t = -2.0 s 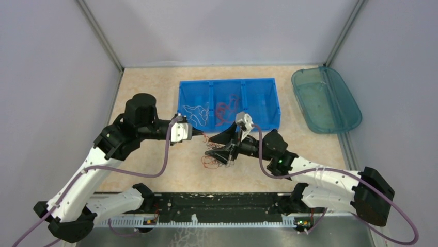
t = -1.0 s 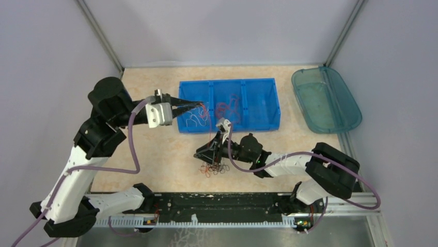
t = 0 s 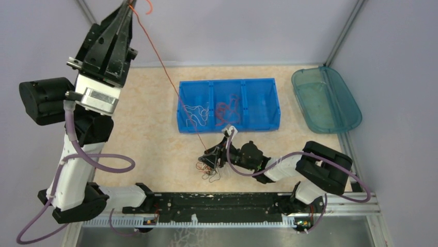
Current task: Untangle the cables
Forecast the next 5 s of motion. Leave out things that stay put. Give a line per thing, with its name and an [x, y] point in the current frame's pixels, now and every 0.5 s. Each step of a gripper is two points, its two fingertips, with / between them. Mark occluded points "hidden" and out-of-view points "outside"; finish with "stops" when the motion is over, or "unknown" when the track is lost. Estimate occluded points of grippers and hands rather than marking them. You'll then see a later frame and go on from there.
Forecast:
tangled bundle of black and orange cables: [209, 170] [213, 175] [207, 171] [208, 171] [208, 164] [208, 159] [209, 160] [209, 160] [209, 159] [204, 156] [213, 171]
long orange cable: [175, 90] [187, 109] [194, 116] [195, 121] [207, 146] [216, 168] [213, 165] [210, 163] [207, 163] [202, 155] [198, 144]
long white cable: [210, 169] [213, 173] [207, 170] [208, 169] [208, 163] [207, 157] [208, 158] [206, 157] [208, 156] [204, 154] [212, 167]
robot's left gripper: outside [169, 47]/[169, 47] [181, 50]/[181, 50] [178, 49]/[178, 49] [187, 86]/[192, 95] [202, 133]/[204, 147] [208, 142]/[210, 150] [211, 143]/[211, 143] [211, 139]/[211, 139] [213, 134]/[213, 134] [209, 115]/[209, 115]
robot's right gripper: [199, 158]/[204, 152] [197, 149]/[204, 138] [197, 153]/[201, 143] [192, 151]/[194, 149] [200, 133]/[200, 133] [201, 133]/[201, 133] [199, 132]/[199, 132] [198, 139]/[201, 129] [200, 144]/[203, 136] [193, 141]/[196, 136] [201, 149]/[205, 144]

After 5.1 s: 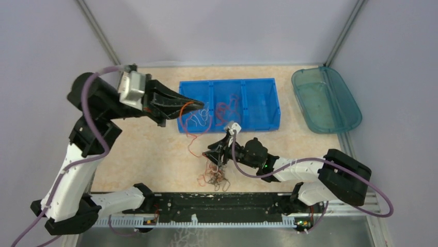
long orange cable: [196, 141] [198, 134] [208, 118] [227, 102] [232, 100] [231, 100] [229, 105] [229, 108] stops
robot's left gripper: [203, 104]/[203, 104] [187, 85]/[187, 85] [215, 70]/[215, 70] [231, 59]/[231, 59] [231, 58]/[231, 58] [229, 44]/[229, 44] [226, 80]/[226, 80] [227, 79]/[228, 81] [217, 84]/[222, 94] [193, 77]/[202, 97] [189, 116]/[193, 138]
robot's right gripper: [203, 152]/[207, 146] [206, 151]/[213, 144] [236, 123]/[248, 120] [261, 118]/[273, 120] [262, 116]/[274, 118] [261, 118]/[273, 119] [262, 118]/[273, 119] [261, 118]/[272, 120] [259, 117]/[271, 118] [222, 142]/[229, 137] [210, 160]/[213, 156]

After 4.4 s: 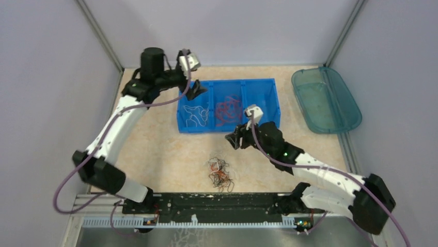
tangled bundle of black and orange cables: [220, 174] [220, 174] [220, 174] [220, 174] [218, 170] [207, 151] [208, 154] [208, 155] [207, 153] [202, 147] [210, 146]
long white cable: [217, 167] [217, 167] [217, 167] [217, 167] [214, 162] [205, 146] [205, 147] [205, 147] [203, 142] [199, 123] [197, 107]
robot's left gripper: [198, 71]/[208, 89] [189, 115]/[193, 137] [188, 118]/[192, 141] [188, 118]/[192, 141] [188, 117]/[192, 140] [190, 124]/[195, 144] [195, 127]/[197, 144] [198, 135]/[199, 144] [197, 135]/[197, 135] [187, 102]/[187, 102] [172, 72]/[172, 72]
robot's right gripper: [226, 135]/[235, 130] [210, 160]/[214, 156] [207, 160]/[210, 155] [211, 162]/[214, 156] [211, 157]/[211, 156] [210, 140]/[210, 140] [208, 141]/[208, 141] [207, 142]/[208, 141] [207, 141]/[208, 141] [214, 144]/[214, 144] [221, 145]/[221, 145]

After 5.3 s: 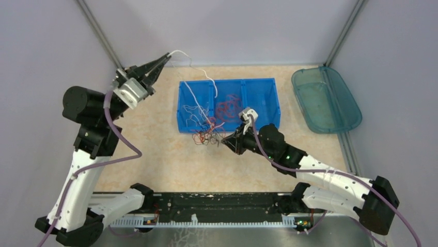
tangled bundle of black and orange cables: [207, 134] [177, 135] [205, 160] [193, 146] [184, 136] [196, 150] [196, 155] [196, 145] [196, 146] [197, 156] [198, 155]
long white cable: [197, 90] [184, 110] [196, 121] [194, 109] [190, 101] [192, 109] [193, 111] [194, 110] [193, 112] [198, 115] [199, 117]
robot's left gripper: [168, 54]/[168, 54] [167, 74]/[167, 74] [175, 81]/[175, 81] [176, 76]/[176, 76] [170, 70]/[170, 70] [175, 78]/[175, 78] [179, 83]/[179, 83] [175, 81]/[175, 81] [173, 80]/[173, 80] [183, 86]/[183, 86] [185, 89]/[185, 89]
robot's right gripper: [222, 141]/[223, 139] [209, 132]/[219, 116] [183, 138]/[187, 119] [184, 135]/[186, 129] [184, 139]/[188, 131] [193, 136]/[200, 118] [174, 130]/[181, 114] [182, 136]/[187, 127] [190, 145]/[198, 133] [192, 134]/[200, 113] [183, 136]/[186, 122]

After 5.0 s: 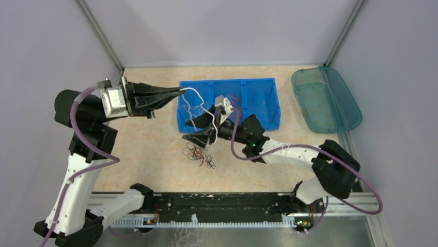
tangled bundle of black and orange cables: [198, 155] [200, 147] [201, 142] [202, 142] [213, 164] stops
long white cable: [199, 117] [194, 109] [186, 94] [175, 76] [151, 67] [175, 72] [195, 77] [195, 77] [193, 85] [198, 97] [197, 102]
robot's left gripper: [184, 89]/[184, 89] [178, 82]/[178, 82] [161, 50]/[161, 50] [141, 27]/[141, 27] outside [146, 21]/[146, 21] [188, 45]/[188, 45] [176, 35]/[176, 35] [178, 45]/[178, 45] [183, 68]/[183, 68] [182, 76]/[182, 76]
robot's right gripper: [183, 135]/[186, 123] [186, 138]/[189, 131] [190, 141]/[194, 134] [194, 144]/[200, 137] [202, 150]/[210, 143] [205, 137]/[216, 124] [225, 127]/[241, 121] [230, 127]/[248, 121] stops

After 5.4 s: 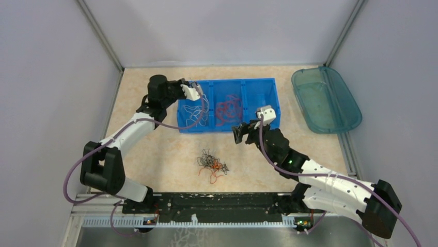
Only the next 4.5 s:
tangled bundle of black and orange cables: [213, 165] [213, 165] [213, 165] [213, 165] [213, 165] [213, 165] [209, 159] [207, 157] [206, 157] [200, 147]
robot's left gripper: [184, 80]/[184, 80] [201, 93]/[201, 93] [194, 98]/[198, 105] [180, 76]/[190, 96] [186, 121]/[188, 141] [188, 135]/[188, 156] [190, 130]/[192, 152] [194, 135]/[195, 154] [200, 146]/[200, 149] [199, 132]/[199, 132]
robot's right gripper: [232, 125]/[250, 120] [234, 124]/[252, 119] [233, 125]/[251, 119] [211, 147]/[223, 138] [206, 159]/[213, 153] [206, 163]/[209, 159] [205, 152]/[205, 152] [204, 143]/[204, 143] [201, 144]/[201, 144] [203, 150]/[207, 139]

